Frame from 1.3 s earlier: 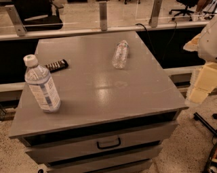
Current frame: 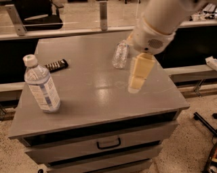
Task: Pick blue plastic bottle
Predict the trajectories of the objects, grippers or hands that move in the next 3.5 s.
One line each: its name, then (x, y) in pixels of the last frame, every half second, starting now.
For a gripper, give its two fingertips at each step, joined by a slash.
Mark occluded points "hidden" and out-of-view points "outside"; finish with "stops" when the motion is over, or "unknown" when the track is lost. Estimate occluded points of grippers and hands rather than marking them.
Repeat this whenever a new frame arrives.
plastic bottle with blue and white label: (42, 85) (42, 85) (42, 85) (42, 85) (42, 85) (41, 86) (39, 88) (48, 77)
robot gripper: (133, 91)/(127, 41) (105, 90)/(100, 44) (77, 90)/(72, 47) (60, 95)/(55, 50) (46, 100)/(42, 57) (33, 102)/(33, 68) (27, 101)/(31, 74) (37, 88)/(41, 64)

